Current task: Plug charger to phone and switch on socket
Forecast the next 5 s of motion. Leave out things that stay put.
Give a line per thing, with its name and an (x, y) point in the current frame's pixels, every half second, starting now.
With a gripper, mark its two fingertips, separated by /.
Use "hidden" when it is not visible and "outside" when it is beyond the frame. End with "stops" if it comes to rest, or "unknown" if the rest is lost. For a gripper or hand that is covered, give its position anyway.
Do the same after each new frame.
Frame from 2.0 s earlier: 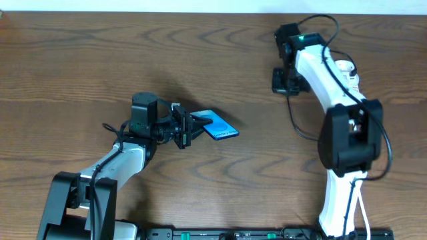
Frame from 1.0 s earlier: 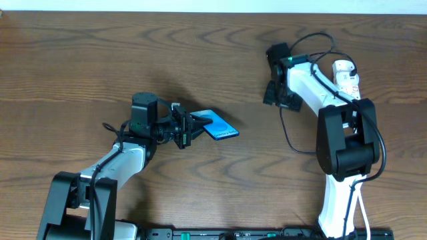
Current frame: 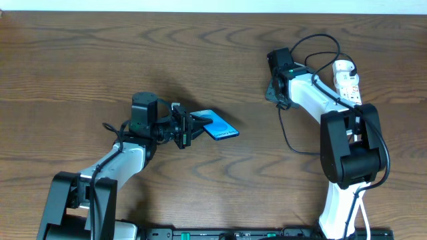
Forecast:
blue-screen smartphone: (216, 125) (216, 120) (218, 108) (218, 101) (216, 97) (217, 97) (216, 93) stops
black charging cable: (308, 107) (309, 107) (309, 112) (305, 123) (306, 124) (308, 125) (298, 127) stops
robot's left gripper: (212, 122)/(212, 121) (213, 117)/(213, 116) (215, 106)/(215, 105) (216, 97)/(216, 97) (211, 89)/(211, 88) (214, 93)/(214, 93) (213, 89)/(213, 88) stops
robot's right gripper: (283, 99)/(283, 99) (259, 107)/(259, 107) (277, 110)/(277, 110) (263, 145)/(263, 145) (275, 159)/(275, 159) (274, 142)/(274, 142) (249, 148)/(249, 148) (245, 146)/(245, 146) stops

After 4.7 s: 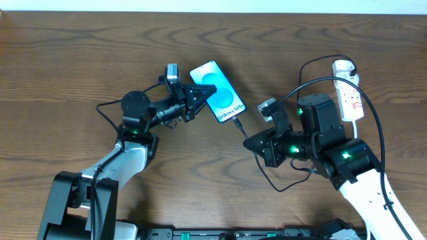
blue-screen smartphone: (218, 91) (218, 91) (216, 87) (218, 89) (217, 89) (212, 83) (217, 89) (216, 91) (216, 88) (215, 87) (220, 92)
robot's right gripper: (245, 144)/(245, 144) (245, 144)/(245, 144) (244, 141)/(244, 141) (242, 136)/(242, 136) (240, 131)/(240, 131) (235, 121)/(235, 121) (235, 130)/(240, 126) (239, 140)/(246, 136) (246, 133)/(246, 132) (242, 123)/(242, 123) (234, 130)/(238, 127)

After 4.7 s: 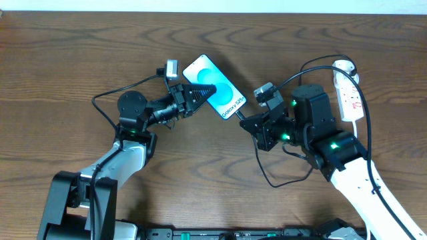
blue-screen smartphone: (214, 87) (222, 91) (223, 77) (233, 70) (232, 69) (230, 69) (237, 87) (230, 91) (232, 105) (234, 107) (233, 110)
black charging cable: (296, 123) (296, 125) (297, 122) (298, 120) (296, 121) (294, 121) (294, 130) (293, 131) (292, 135) stops
robot's left gripper: (215, 89)/(216, 88) (222, 93)/(222, 93) (226, 78)/(227, 78) (235, 69)/(235, 68) (233, 49)/(234, 49) (231, 70)/(232, 70) (237, 89)/(238, 88) (230, 92)/(231, 92) (232, 106)/(233, 106) (234, 108)/(234, 108) (233, 111)/(235, 111)
robot's right gripper: (240, 122)/(240, 122) (233, 131)/(243, 124) (277, 119)/(307, 105) (282, 119)/(317, 108) (281, 129)/(315, 119) (276, 127)/(309, 119) (271, 127)/(303, 121) (267, 120)/(297, 117) (266, 119)/(296, 116) (266, 119)/(296, 117) (264, 117)/(293, 115)

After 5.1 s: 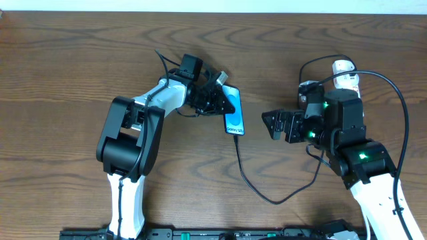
robot's left gripper: (232, 111)/(234, 111) (229, 111)/(233, 110) (227, 110)/(231, 110) (225, 109)/(234, 109) (221, 105)/(241, 105) (216, 105)/(237, 104) (168, 66)/(193, 64) (135, 67)/(170, 70) (108, 95)/(151, 101) (103, 123)/(144, 125) (102, 130)/(144, 132)
robot's right gripper: (264, 115)/(292, 113) (263, 104)/(291, 103) (263, 104)/(291, 103) (264, 111)/(292, 112) (264, 116)/(292, 118) (266, 115)/(295, 117) (267, 117)/(296, 119) (272, 114)/(303, 118) (273, 114)/(304, 117) (274, 108)/(305, 112) (276, 103)/(308, 107)

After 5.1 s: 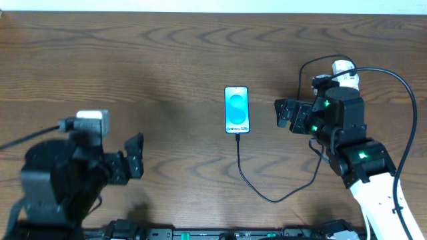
robot's left gripper: (100, 133)/(142, 135) (75, 161)/(124, 161) (64, 191)/(116, 192) (76, 220)/(125, 221) outside (74, 235)/(125, 237) (89, 149)/(132, 150) (104, 130)/(141, 131) (103, 134)/(138, 130) (106, 139)/(139, 134) (106, 139)/(139, 134)
robot's right gripper: (277, 102)/(308, 106) (275, 101)/(305, 106) (281, 102)/(300, 105) (282, 102)/(302, 105) (282, 101)/(302, 105) (292, 102)/(292, 102) (294, 109)/(294, 109) (304, 105)/(304, 105) (310, 105)/(310, 105) (311, 112)/(311, 112) (308, 117)/(308, 117)

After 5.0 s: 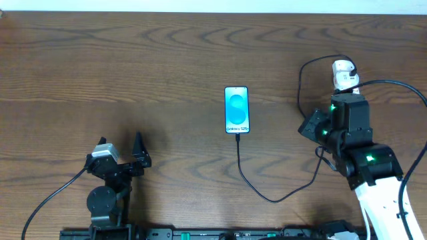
robot's right gripper: (308, 117)/(308, 117) (337, 132)/(337, 132) (353, 116)/(353, 116) (362, 108)/(362, 108) (367, 100)/(367, 100) (368, 87)/(368, 87) (361, 84)/(361, 84) (357, 86)/(357, 86) (354, 87)/(354, 87) (341, 88)/(341, 88) (387, 69)/(387, 69)

